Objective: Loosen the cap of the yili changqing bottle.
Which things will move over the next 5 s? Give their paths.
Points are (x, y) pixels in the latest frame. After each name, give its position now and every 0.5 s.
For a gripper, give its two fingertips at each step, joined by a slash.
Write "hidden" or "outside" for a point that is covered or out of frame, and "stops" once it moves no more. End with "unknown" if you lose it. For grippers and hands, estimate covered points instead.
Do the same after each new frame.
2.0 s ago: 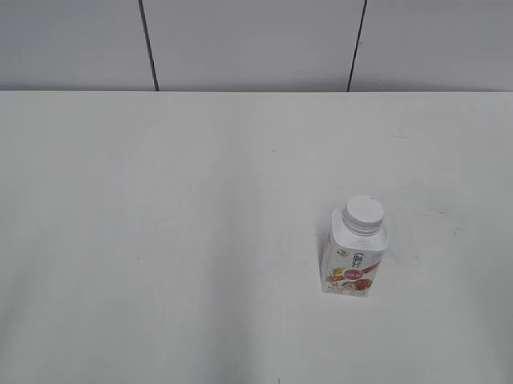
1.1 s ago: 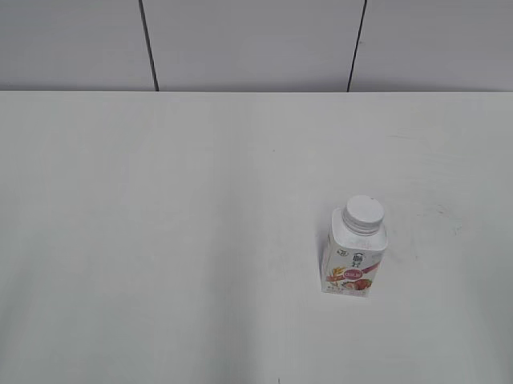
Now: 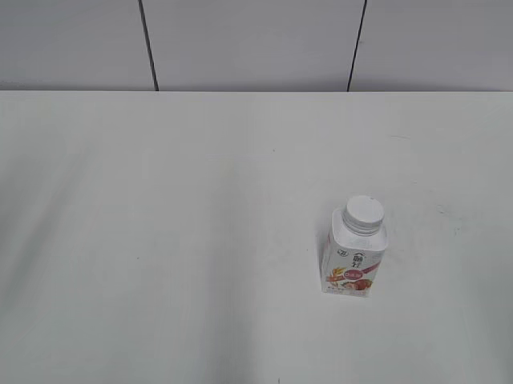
white yogurt drink bottle: (354, 252) (354, 252) (354, 252) (354, 252) (354, 252) (354, 252) (354, 252) (354, 252) (354, 252) (356, 249) (330, 234)
white bottle cap: (364, 212) (364, 212) (364, 212) (364, 212) (364, 212) (364, 212) (364, 212) (364, 212) (363, 213) (363, 210) (336, 194)
robot's left gripper: outside (57, 86)/(100, 108) (200, 167)/(208, 209) (263, 181)/(263, 221) (309, 216)/(306, 258) (319, 224)/(321, 266) (344, 232)/(346, 274) (370, 245)/(374, 287) (373, 251)/(377, 288) (372, 251)/(376, 280) (354, 226)/(359, 251)

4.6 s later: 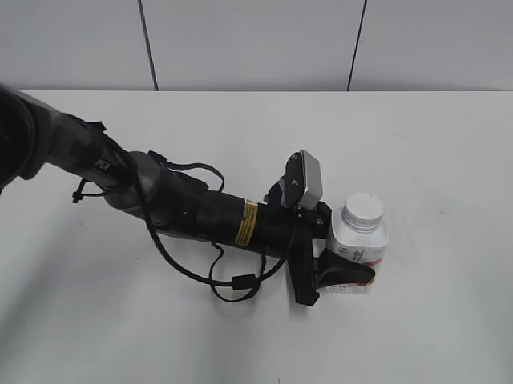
white yogurt drink bottle: (356, 249) (324, 230) (292, 211) (260, 193) (254, 193) (254, 194) (254, 192) stops
white bottle cap: (363, 209) (330, 191) (296, 173) (263, 155) (255, 155) (255, 155) (255, 154) stops
robot's left gripper: (372, 246)/(377, 275) (351, 219)/(355, 243) (297, 194)/(299, 215) (275, 193)/(277, 213) (269, 195)/(271, 214) (270, 194)/(271, 214) (270, 192)/(272, 211) stops
robot's right gripper: outside outside outside outside outside (414, 105)/(457, 119) (276, 93)/(317, 107) (237, 124)/(275, 134) (233, 140)/(271, 147) (236, 144)/(273, 149) (231, 153)/(268, 158)

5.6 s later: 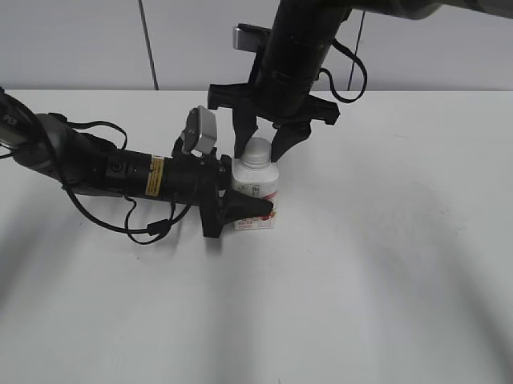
white bottle cap: (256, 150) (257, 152) (258, 152) (259, 153) (258, 149) (277, 130) (302, 107) (392, 130) (475, 210) (485, 222) (483, 225)
robot's right gripper: (237, 154)/(267, 157) (247, 165)/(267, 153) (251, 168)/(265, 150) (256, 170)/(263, 149) (260, 168)/(262, 146) (248, 132)/(253, 111) (284, 116)/(300, 99) (376, 135)/(400, 133) (456, 210)/(482, 215) (470, 222)/(496, 226) (464, 221)/(503, 228)

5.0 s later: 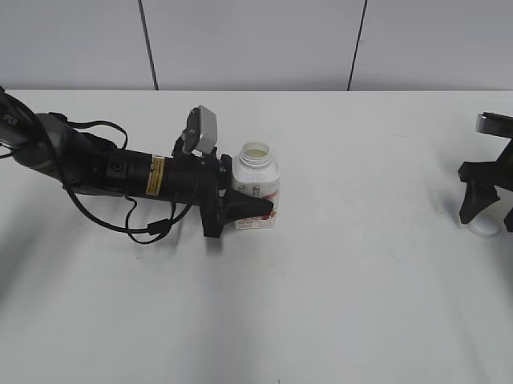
robot's left gripper: (269, 190)/(272, 208) (269, 186)/(273, 210) (274, 165)/(278, 195) (275, 103)/(282, 132) outside/(223, 11) (34, 58)/(83, 67) outside/(22, 81) outside outside stops
robot's right gripper: (464, 221)/(503, 228) (465, 196)/(505, 204) (465, 201)/(506, 211) (476, 166)/outside (497, 99)/outside outside outside outside outside stops

